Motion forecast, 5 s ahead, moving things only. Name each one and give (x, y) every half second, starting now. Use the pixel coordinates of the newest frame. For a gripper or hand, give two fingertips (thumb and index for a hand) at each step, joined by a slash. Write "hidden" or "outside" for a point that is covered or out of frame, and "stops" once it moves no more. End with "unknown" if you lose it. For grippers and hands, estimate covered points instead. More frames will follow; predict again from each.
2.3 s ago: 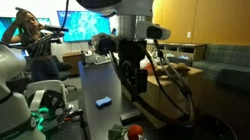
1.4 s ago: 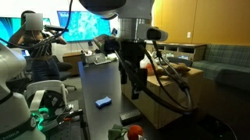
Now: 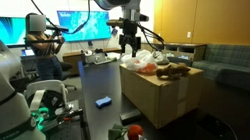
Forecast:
white plastic bag with red print: (140, 62) (140, 62) (140, 62) (139, 62) (138, 62) (141, 63) (144, 64) (141, 59) (138, 53) (130, 53) (127, 63)
human hand on the left: (56, 33)/(59, 32) (56, 34)/(59, 34) (56, 36)/(59, 35) (57, 36)/(59, 36) (57, 37)/(60, 37) (57, 38)/(59, 37) (55, 36)/(58, 35) (47, 27)/(50, 26) (40, 19)/(42, 17) (33, 18)/(35, 17) (30, 23)/(33, 22)
gripper: (134, 57)/(124, 54) (132, 55)/(127, 51) (132, 57)/(132, 53) (128, 61)/(133, 58) (126, 63)/(133, 61) (130, 67)/(137, 66) (135, 71)/(140, 70) (137, 69)/(138, 69) (133, 59)/(132, 59) (125, 60)/(125, 60) (119, 71)/(119, 71)

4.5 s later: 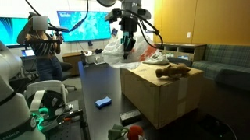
white plastic bag with red print: (130, 52) (126, 62) (137, 81) (144, 107) (150, 132) (158, 136) (166, 138) (171, 138) (176, 138) stops
human hand on the left: (33, 18)/(35, 16) (31, 22)/(34, 21) (21, 30)/(24, 28) outside outside outside outside outside (27, 33)/(30, 33) outside outside
human hand on the right: (59, 38)/(61, 37) (57, 38)/(59, 37) (54, 38)/(56, 37) (51, 39)/(53, 37) (49, 39)/(51, 38) outside outside outside (51, 46)/(53, 45) (54, 50)/(56, 50) (57, 55)/(60, 55)
gripper: (126, 59)/(126, 59) (119, 70)/(119, 70) (126, 93)/(126, 93) (132, 128)/(132, 127) outside outside outside outside (134, 138)/(139, 121) (125, 120)/(129, 107) (120, 125)/(126, 112)

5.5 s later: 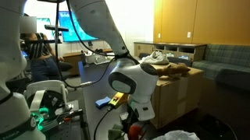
plush carrot with green leaves: (127, 133) (127, 133) (127, 134) (126, 134) (125, 134) (124, 134) (123, 130) (121, 124) (119, 118) (122, 101) (127, 81)
human hand on the left: outside outside outside outside outside outside outside outside (42, 23)/(45, 23) (48, 27)/(51, 26) (57, 31)/(59, 31)
human hand on the right: (60, 59)/(63, 61) (61, 59)/(63, 61) (60, 59)/(63, 61) (60, 59)/(63, 60) (61, 59)/(64, 60) (61, 59)/(64, 60) (61, 60)/(64, 62) (61, 62)/(64, 64) (61, 65)/(63, 67) stops
gripper: (126, 132)/(132, 118) (128, 135)/(136, 122) (129, 138)/(138, 127) outside/(143, 130) outside/(145, 133) outside/(142, 137) outside (130, 137)/(131, 135) (131, 121)/(131, 119) (131, 86)/(130, 85) (131, 63)/(130, 63)

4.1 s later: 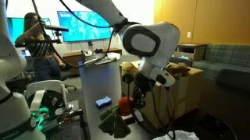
plush carrot with green leaves: (118, 116) (123, 96) (129, 76) (132, 62) (131, 61) (130, 61) (129, 62) (128, 64) (128, 66) stops
human hand on the left: (42, 23)/(45, 23) (51, 28)/(53, 28) (59, 33)/(62, 32) (65, 36)/(67, 35) (65, 36)/(68, 36) (65, 36)/(68, 36) (64, 36)/(67, 36) (63, 35)/(65, 36) (61, 35)/(64, 35) (60, 38)/(62, 39) (59, 41)/(62, 42)
gripper: (131, 113)/(131, 111) (131, 77)/(130, 76) (133, 60)/(132, 60) (141, 58)/(140, 58) (137, 59)/(136, 58) (135, 56)/(133, 56) (141, 55)/(136, 53) (145, 54)/(139, 51) (158, 53)/(151, 50) (168, 61)/(160, 59) (176, 67)/(168, 65)

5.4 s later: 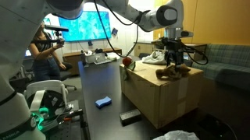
brown teddy bear: (173, 72) (174, 72) (176, 72) (178, 73) (175, 80) (160, 95) (145, 106) (130, 116) (129, 119) (131, 121) (134, 122)
human hand on the left: (61, 44)/(64, 44) (60, 43)/(63, 44) (58, 41)/(61, 41) (51, 34)/(54, 34) (38, 28)/(41, 28) (25, 29)/(28, 28) (25, 32)/(28, 31) (25, 35)/(29, 34) (25, 41)/(28, 41) (30, 46)/(33, 46) (29, 44)/(32, 44)
gripper: (178, 72)/(169, 69) (179, 77)/(170, 73) (178, 77)/(174, 75) (177, 77)/(175, 76) (173, 83)/(171, 82) (159, 96)/(156, 94) (138, 109)/(137, 106) (127, 115)/(126, 112) (125, 119)/(124, 115) (129, 119)/(128, 116) (141, 110)/(140, 108)

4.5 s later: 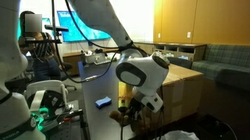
white plastic bag with red print: (177, 138) (176, 138) (174, 138) (173, 137) (170, 137) stops
brown teddy bear: (131, 121) (134, 122) (137, 123) (139, 124) (135, 125) (132, 125) stops
large cardboard box: (159, 93) (160, 91) (161, 90) (162, 89) stops
human hand on the left: (30, 46)/(33, 46) (29, 44)/(32, 44) (28, 42)/(31, 42) (27, 40)/(30, 40) (30, 36)/(33, 35) (32, 34)/(35, 33) outside (25, 23)/(26, 19) outside outside outside
human hand on the right: (60, 68)/(62, 70) (60, 68)/(62, 71) (60, 68)/(62, 71) (59, 67)/(61, 69) (54, 49)/(54, 48) (49, 33)/(47, 31) (36, 24)/(33, 22) (27, 22)/(24, 20) (35, 25)/(32, 23) (42, 28)/(43, 26) (43, 29)/(44, 26)
gripper: (128, 120)/(128, 117) (140, 111)/(140, 108) (140, 113)/(140, 111) (133, 123)/(133, 119) (130, 127)/(128, 115) (125, 113)/(123, 100) (121, 104)/(120, 93) (118, 112)/(118, 102) (119, 117)/(118, 107) (122, 120)/(120, 110) (125, 123)/(122, 113)

